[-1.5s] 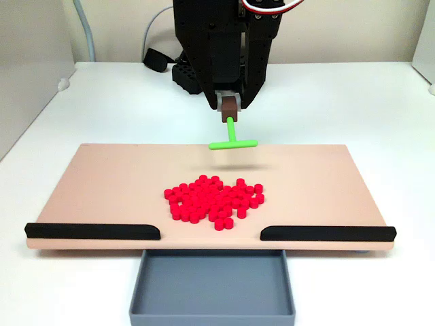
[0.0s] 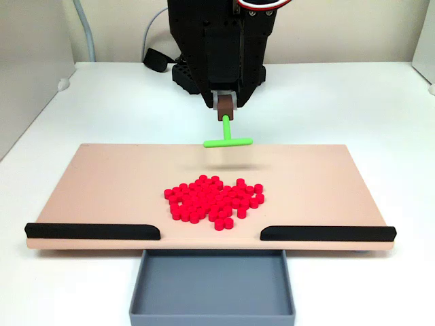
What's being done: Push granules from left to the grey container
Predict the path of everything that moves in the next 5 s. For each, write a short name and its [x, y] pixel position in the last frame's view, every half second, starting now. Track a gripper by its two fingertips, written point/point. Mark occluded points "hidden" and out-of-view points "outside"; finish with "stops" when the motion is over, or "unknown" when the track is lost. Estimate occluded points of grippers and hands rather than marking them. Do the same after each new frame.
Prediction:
green T-shaped pusher with brown handle: [227, 122] [245, 120] [263, 122] [285, 140] [307, 157] [316, 181] [304, 187] [293, 189] [284, 191] [275, 193] [269, 196]
gripper: [216, 102]/[223, 101] [238, 95]/[245, 95] [275, 94]/[281, 96] [313, 115]/[318, 119] [334, 136]/[338, 140] [346, 163]/[349, 167] [333, 170]/[336, 175] [323, 172]/[326, 177] [311, 174]/[314, 179] [299, 175]/[303, 180] [291, 176]/[296, 181]

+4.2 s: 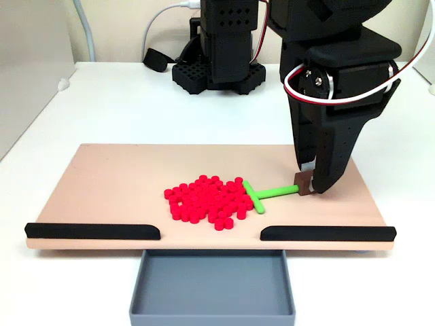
green T-shaped pusher with brown handle: [281, 192] [272, 194] [268, 197] [264, 200] [257, 203] [253, 205] [249, 208] [247, 210] [244, 211] [242, 212] [241, 213]
red granules: [209, 200] [206, 202] [205, 203] [204, 204] [202, 207] [201, 210] [200, 214] [200, 217] [199, 220] [199, 224] [197, 226]
gripper: [305, 174]/[309, 179] [296, 175]/[300, 180] [290, 176]/[295, 181] [283, 177]/[289, 182] [274, 179]/[280, 183] [267, 180]/[274, 184] [260, 182]/[267, 185] [254, 183]/[261, 185] [247, 184]/[255, 186] [240, 186]/[248, 187] [237, 187]/[245, 188]

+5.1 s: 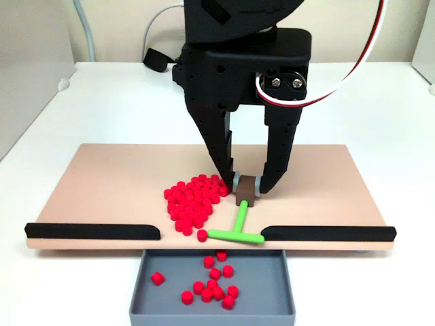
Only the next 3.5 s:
green T-shaped pusher with brown handle: [241, 213] [239, 215] [241, 191] [234, 155] [227, 119] [221, 90] [221, 95] [221, 98]
gripper: [237, 187]/[245, 188] [235, 189]/[245, 190] [235, 169]/[244, 170] [232, 113]/[241, 113] [223, 75]/[231, 75] [212, 75]/[220, 74] [212, 81]/[219, 81] [212, 82]/[221, 81]

